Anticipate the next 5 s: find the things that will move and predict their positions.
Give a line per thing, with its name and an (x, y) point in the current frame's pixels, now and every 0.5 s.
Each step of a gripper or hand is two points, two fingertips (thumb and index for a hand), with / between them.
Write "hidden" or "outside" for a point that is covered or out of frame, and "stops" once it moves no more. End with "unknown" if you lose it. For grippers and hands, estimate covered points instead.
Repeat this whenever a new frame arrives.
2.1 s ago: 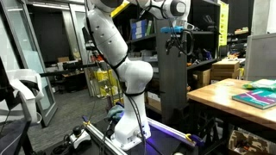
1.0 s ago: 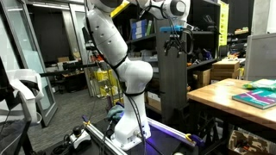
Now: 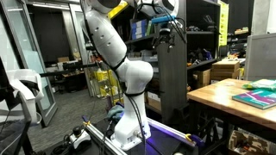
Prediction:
human hand on the left: outside outside outside outside outside outside outside outside outside (7, 44)/(13, 50) (2, 50)/(6, 53)
gripper: (168, 52)/(156, 52) (161, 50)/(148, 50) (153, 51)/(141, 50) (145, 52)/(134, 49) (140, 51)/(131, 47) (138, 49)/(129, 44) (138, 46)/(129, 41) (137, 45)/(129, 39) (136, 39)/(128, 34) (137, 40)/(130, 35) (141, 43)/(134, 38)

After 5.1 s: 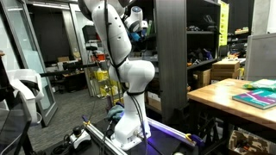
gripper: (141, 42)/(134, 38) (141, 42)/(134, 38) (143, 41)/(136, 37) (144, 39)/(137, 34) (144, 35)/(137, 31) (145, 34)/(138, 30) (145, 34)/(138, 30) (146, 33)/(138, 30) (148, 33)/(140, 31) stops

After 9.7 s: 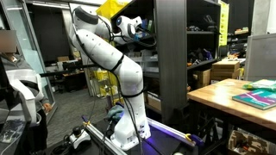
gripper: (149, 32)/(143, 30) (150, 31)/(144, 29) (152, 30)/(145, 28) (152, 30)/(146, 28) (152, 30)/(149, 29) (152, 30)/(149, 29) (149, 31)/(146, 30) (151, 30)/(148, 29) stops

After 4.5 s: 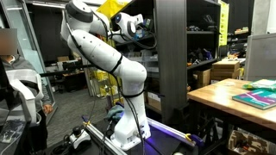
green book: (148, 26) (149, 26) (149, 26) (150, 26) (150, 27) (150, 28) (151, 28) (152, 28) (154, 28) (158, 28) (162, 26)
gripper: (149, 30)/(147, 28) (150, 29)/(147, 28) (151, 29)/(148, 27) (151, 30)/(148, 28) (151, 30)/(148, 29) (151, 32)/(148, 30) (147, 33)/(144, 32) (150, 33)/(147, 31) (156, 32)/(154, 30) (159, 31)/(156, 29) (162, 29)/(159, 27)

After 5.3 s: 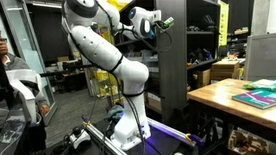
green book: (166, 25) (179, 26) (191, 27) (196, 31) (199, 38) (204, 48) (208, 55) (213, 60) (210, 65) (205, 71) (208, 77)
gripper: (168, 27)/(166, 25) (180, 28)/(178, 25) (193, 28)/(191, 26) (198, 30)/(196, 28) (199, 40)/(197, 38) (204, 49)/(203, 47) (208, 57)/(207, 54) (214, 63)/(213, 60) (209, 66)/(208, 63) (203, 72)/(203, 69) (207, 79)/(206, 76)

